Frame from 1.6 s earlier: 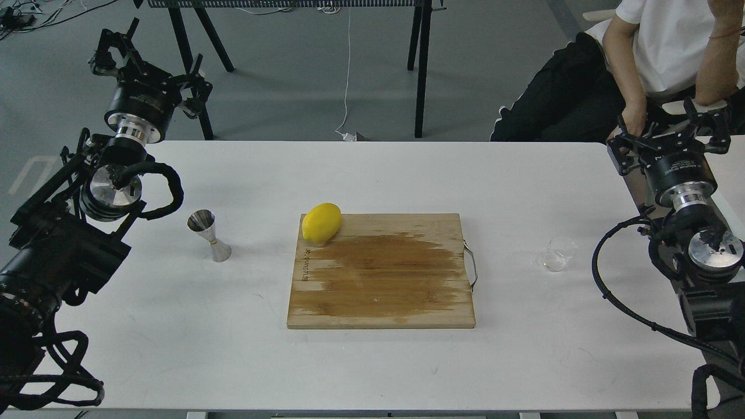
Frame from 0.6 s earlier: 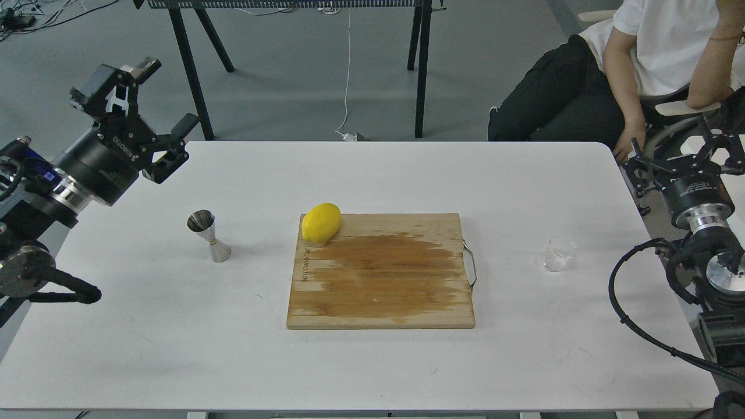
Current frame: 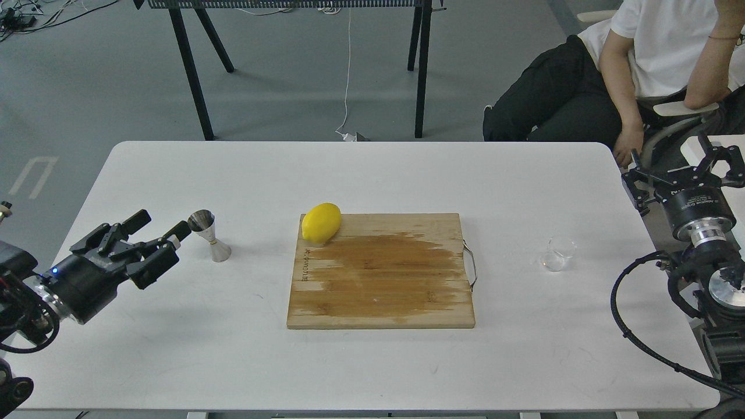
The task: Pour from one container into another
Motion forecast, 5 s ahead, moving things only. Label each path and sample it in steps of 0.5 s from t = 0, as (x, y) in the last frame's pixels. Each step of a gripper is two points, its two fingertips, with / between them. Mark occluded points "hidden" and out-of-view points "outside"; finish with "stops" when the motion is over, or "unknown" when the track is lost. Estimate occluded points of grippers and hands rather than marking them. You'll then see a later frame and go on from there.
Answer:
steel jigger: (209, 236) (209, 236) (209, 236) (209, 236) (217, 222) (251, 179) (360, 198) (395, 236) (385, 243) stops
robot's left gripper: (191, 219)/(156, 211) (199, 257)/(159, 242) (222, 252)/(184, 241) (230, 235)/(209, 230) (229, 230)/(223, 229) (269, 154)/(263, 151) (393, 182)/(388, 177) (400, 250)/(395, 244) (398, 249)/(389, 240) (404, 258)/(380, 232) (385, 265)/(360, 238)
robot's right gripper: (702, 132)/(639, 148) (698, 132)/(636, 148) (697, 129)/(635, 145) (702, 126)/(639, 143) (703, 124)/(640, 141) (731, 118)/(664, 136) outside/(678, 140) outside/(683, 141) outside/(680, 143) outside/(679, 146) outside/(680, 150)

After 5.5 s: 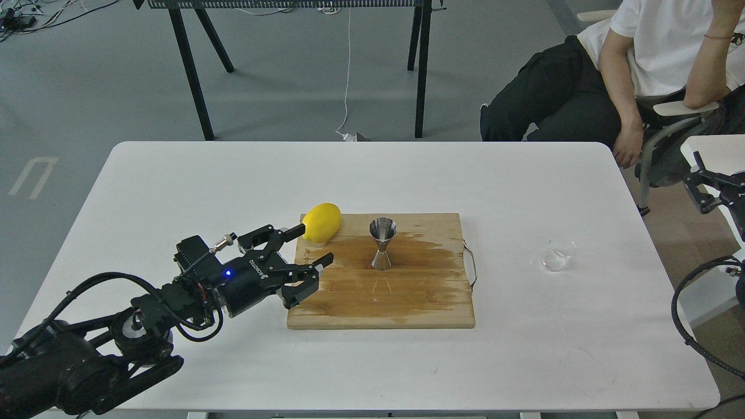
small clear glass cup: (559, 255) (559, 255) (559, 255) (559, 255) (559, 255) (559, 255) (558, 256) (552, 259) (549, 256) (519, 240) (462, 212)
robot's left gripper: (338, 260)/(312, 232) (251, 103)/(237, 121) (132, 55)/(182, 93) (125, 79)/(179, 111) (123, 79)/(177, 112) (120, 77)/(174, 110) (102, 74)/(158, 107) (102, 73)/(158, 106) (96, 72)/(152, 106) (92, 71)/(149, 105) (90, 70)/(147, 104)
robot's right gripper: outside/(698, 151) outside/(744, 162) (738, 206)/(671, 218) (650, 269)/(595, 276) (599, 258)/(552, 262) (572, 249)/(534, 253) (567, 258)/(540, 259) (558, 256)/(538, 257) (556, 252)/(541, 252) (554, 226)/(541, 228) (480, 184)/(467, 192)

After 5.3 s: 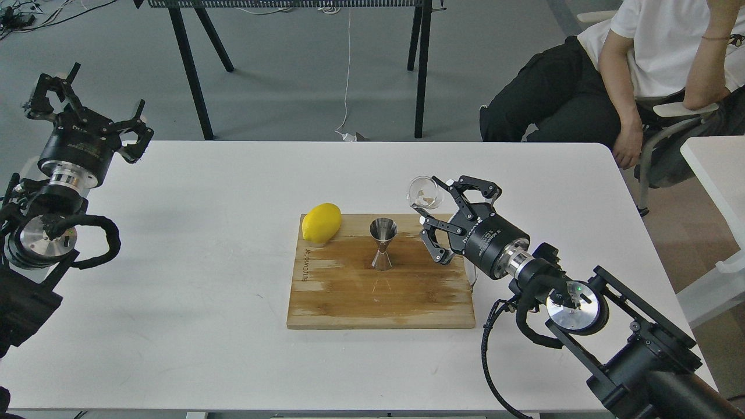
small clear glass cup: (426, 194) (401, 202) (394, 207) (393, 202) (392, 201) (393, 201) (391, 201) (396, 207) (410, 194) (464, 176) (541, 203)
robot's left gripper: (78, 68)/(137, 102) (77, 69)/(137, 102) (77, 72)/(136, 105) (74, 74)/(133, 107) (71, 73)/(130, 106) (71, 74)/(130, 106) (70, 77)/(130, 109) (68, 77)/(128, 109) stops
robot's right gripper: (429, 183)/(420, 195) (413, 184)/(407, 198) (396, 191)/(394, 205) (394, 187)/(393, 199) (389, 193)/(391, 205) (389, 196)/(391, 206) (387, 195)/(390, 205) (390, 203)/(395, 211) (402, 193)/(406, 202) (471, 159)/(464, 173) (551, 198)/(538, 204)

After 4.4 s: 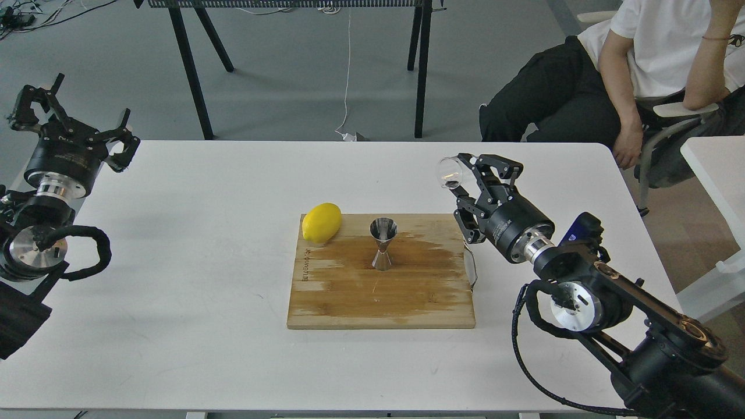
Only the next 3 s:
small clear glass cup: (455, 173) (540, 200) (550, 228) (555, 243) stops
robot's right gripper: (461, 160)/(455, 173) (548, 193)/(534, 199) (563, 230)/(546, 234) (568, 236)/(546, 241) (574, 238)/(543, 245) (622, 185)/(572, 197) (652, 84)/(589, 106)

